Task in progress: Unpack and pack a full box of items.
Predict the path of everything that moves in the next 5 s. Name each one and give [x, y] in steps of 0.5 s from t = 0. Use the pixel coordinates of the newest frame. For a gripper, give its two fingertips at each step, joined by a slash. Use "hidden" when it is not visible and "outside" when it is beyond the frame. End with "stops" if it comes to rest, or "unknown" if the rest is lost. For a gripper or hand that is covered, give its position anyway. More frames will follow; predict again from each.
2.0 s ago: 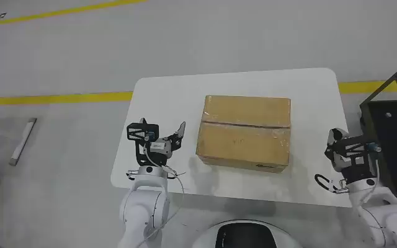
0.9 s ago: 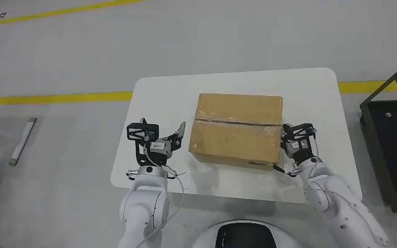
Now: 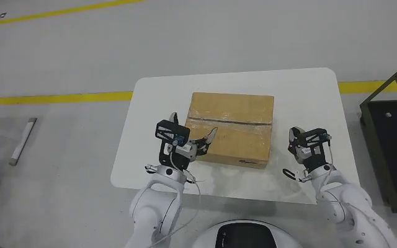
clear packing tape strip: [230, 122] [230, 122] [230, 122] [230, 122] [230, 122] [230, 122] [230, 122] [230, 122] [228, 120] [223, 117] [206, 108]
robot's left gripper: [173, 115]/[219, 131] [209, 116]/[253, 143] [223, 115]/[264, 147] [256, 111]/[279, 149] [253, 116]/[264, 137] [259, 120]/[268, 139] [258, 119]/[268, 142] [257, 118]/[265, 137] [259, 121]/[259, 121] [251, 104]/[251, 104] [211, 84]/[211, 85]
robot's right gripper: [288, 129]/[289, 129] [311, 140]/[312, 140] [321, 142]/[321, 142] [327, 148]/[328, 148] [326, 149]/[326, 149] [324, 149]/[324, 149] [327, 149]/[327, 149] [327, 148]/[327, 148] [327, 148]/[327, 148] [328, 141]/[328, 141] [316, 123]/[317, 123]

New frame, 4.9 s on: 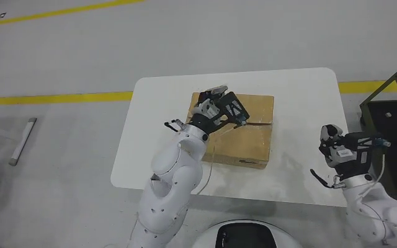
brown cardboard box: [228, 130] [228, 130] [228, 130] [228, 130] [228, 130] [228, 130] [228, 130] [229, 129] [231, 129] [233, 129] [240, 131]
clear packing tape strip: [210, 109] [190, 102] [181, 104] [186, 104] [196, 105] [199, 105] [200, 105] [200, 106] [201, 106] [202, 106] [205, 108]
robot's left gripper: [222, 87]/[222, 87] [171, 75]/[171, 75] [153, 74]/[153, 74] [133, 66]/[158, 81] [143, 76]/[180, 103] [193, 105]/[229, 131] [175, 101]/[214, 124] [152, 115]/[164, 121] [166, 134]/[166, 134] [183, 141]/[183, 141] [200, 147]/[200, 148]
robot's right gripper: [321, 126]/[322, 126] [295, 128]/[295, 128] [264, 135]/[264, 134] [257, 137]/[257, 137] [258, 135]/[258, 135] [281, 129]/[282, 128] [304, 129]/[304, 129] [301, 136]/[302, 136] [284, 136]/[285, 136] [276, 142]/[276, 141] [276, 144]/[276, 144]

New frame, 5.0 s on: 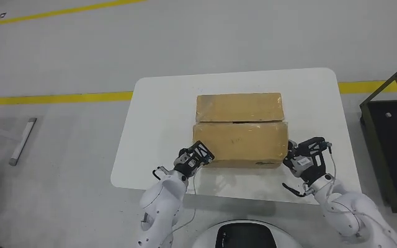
brown cardboard box: [240, 131] [252, 140] stops
clear packing tape strip: [205, 108] [215, 119] stops
robot's left gripper: [200, 147]/[200, 148] [198, 147]/[209, 163] [176, 131]/[201, 159] [185, 110]/[217, 140] [200, 106]/[238, 133] [204, 108]/[243, 135] [205, 115]/[241, 137] [204, 120]/[243, 136] [216, 126]/[236, 131] [211, 123]/[235, 130] [220, 127]/[222, 128]
robot's right gripper: [276, 144]/[276, 144] [295, 152]/[295, 152] [310, 143]/[330, 139] [317, 128]/[318, 128] [309, 136]/[309, 135] [306, 137]/[307, 136] [306, 137]/[307, 137] [304, 138]/[304, 138] stops

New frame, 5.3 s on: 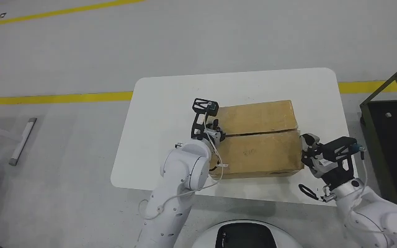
clear packing tape strip: [217, 118] [208, 111] [202, 116] [197, 119] [196, 121] [196, 126] [196, 131] [195, 134] stops
robot's left gripper: [219, 125]/[219, 125] [203, 114]/[204, 114] [182, 124]/[182, 124] [168, 130]/[197, 118] [162, 135]/[193, 117] [154, 131]/[185, 112] [175, 120]/[214, 116] [216, 116]/[254, 137] [225, 110]/[254, 140] [224, 103]/[250, 131] [234, 109]/[243, 118]
robot's right gripper: [298, 136]/[298, 136] [290, 136]/[291, 136] [284, 138]/[284, 138] [286, 138]/[286, 138] [289, 138]/[289, 138] [283, 141]/[284, 141] [310, 127]/[311, 127] [326, 133]/[326, 133] [313, 140]/[313, 139] [313, 138]/[313, 138] [315, 137]/[315, 137]

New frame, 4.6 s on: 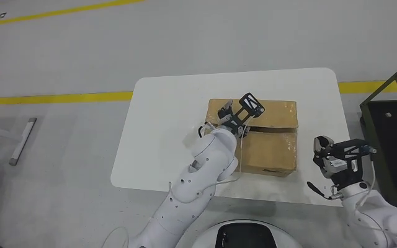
robot's left gripper: [225, 101]/[250, 129] [236, 112]/[240, 117] [230, 108]/[240, 118] [225, 71]/[251, 100] [228, 75]/[251, 103] [222, 69]/[254, 94] [197, 91]/[237, 112] [188, 101]/[228, 119] stops
robot's right gripper: [313, 138]/[314, 138] [315, 137]/[315, 137] [318, 135]/[318, 135] [326, 134]/[326, 134] [334, 132]/[334, 132] [335, 127]/[335, 127] [320, 132]/[320, 132] [311, 136]/[311, 136] [297, 141]/[303, 135] [286, 144]/[295, 136] [285, 142]/[288, 139]

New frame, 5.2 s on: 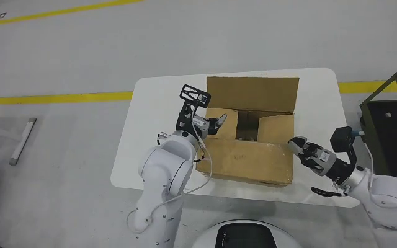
brown cardboard box: [247, 131] [246, 130] [246, 130] [247, 132] [247, 132] [245, 145] stops
robot's left gripper: [188, 101]/[229, 118] [197, 105]/[236, 126] [212, 115]/[246, 147] [218, 124]/[247, 161] [211, 118]/[242, 155] [210, 114]/[243, 148] [208, 111]/[244, 140] [210, 118]/[244, 145] [210, 125]/[238, 153] [213, 128]/[224, 139] [218, 126]/[221, 128]
robot's right gripper: [286, 142]/[286, 142] [287, 144]/[287, 144] [286, 154]/[286, 153] [294, 149]/[298, 141] [274, 171]/[274, 170] [263, 196]/[263, 195] [263, 197]/[263, 196] [311, 152]/[311, 151] [309, 144]/[310, 143] [302, 144]/[302, 144] [291, 143]/[291, 143]

